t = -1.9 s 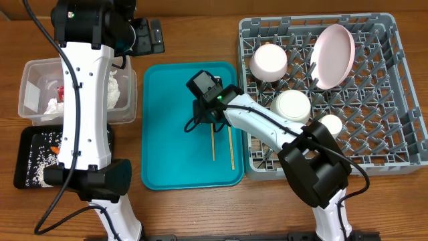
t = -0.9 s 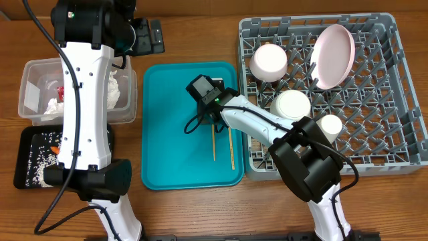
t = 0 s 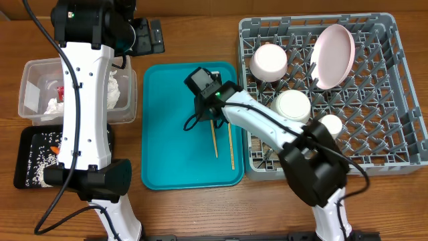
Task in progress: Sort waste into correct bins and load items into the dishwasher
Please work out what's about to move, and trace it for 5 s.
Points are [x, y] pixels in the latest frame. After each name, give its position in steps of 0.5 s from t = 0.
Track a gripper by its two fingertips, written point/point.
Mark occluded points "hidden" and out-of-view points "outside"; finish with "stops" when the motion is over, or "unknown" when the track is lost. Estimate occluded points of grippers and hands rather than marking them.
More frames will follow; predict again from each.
wooden chopstick: [211, 120] [258, 91] [304, 62] [315, 56] [308, 67] [307, 74] [306, 81] stops
robot's right gripper: [210, 107]/[210, 107] [242, 68]/[242, 68] [306, 44]/[306, 44] [313, 40]/[313, 40] [303, 49]/[311, 47] [294, 51]/[305, 49] [208, 84]/[222, 81] [203, 111]/[217, 109] [214, 118]/[229, 117] stops

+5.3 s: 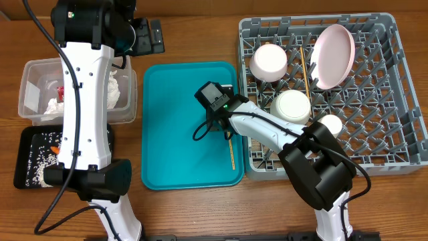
wooden chopstick: [229, 133] [228, 133] [227, 133] [226, 134] [223, 134] [221, 134] [219, 133] [221, 103] [259, 79] [304, 60] [309, 69]
robot's right gripper: [217, 120]/[229, 119] [218, 122]/[229, 121] [220, 132]/[231, 130] [219, 131]/[227, 130] [220, 132]/[225, 131] [221, 132]/[221, 132] [220, 132]/[220, 132] [215, 100]/[215, 99] [292, 61]/[292, 61] [314, 56]/[314, 56] [309, 61]/[309, 61]

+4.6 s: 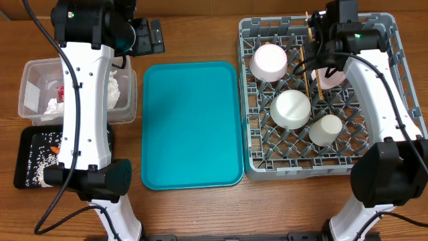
wooden chopstick: [314, 56] [308, 72] [307, 82] stops
robot's right gripper: [313, 57]/[313, 57] [305, 62]/[311, 60] [298, 63]/[315, 59] [286, 45]/[318, 41] [285, 46]/[317, 41] [285, 46]/[317, 42] [313, 33]/[356, 22] [358, 84]/[419, 65] [338, 140]/[390, 125] [314, 141]/[354, 129] [306, 135]/[342, 125]

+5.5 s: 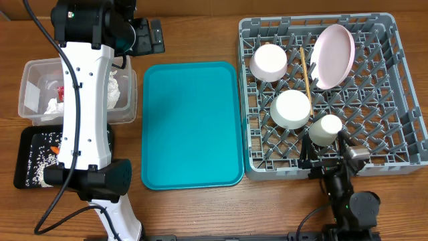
robot's left gripper: [121, 50]/[159, 43] [121, 50]/[159, 43] [121, 50]/[159, 43] [121, 50]/[159, 43] [121, 50]/[159, 43] [121, 50]/[159, 43] [120, 50]/[159, 43] [86, 51]/[136, 43] [56, 97]/[114, 90] [56, 131]/[109, 119] [88, 119]/[128, 106]

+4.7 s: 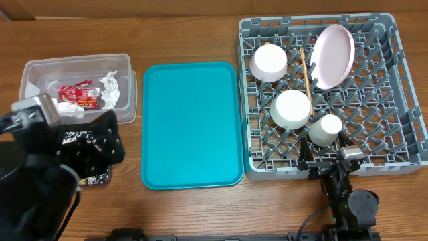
robot's left gripper: [67, 125]/[114, 111] [99, 122]/[136, 110] [116, 132]/[147, 124] [122, 142]/[151, 134] [122, 149]/[152, 142] [116, 143]/[150, 140] stops

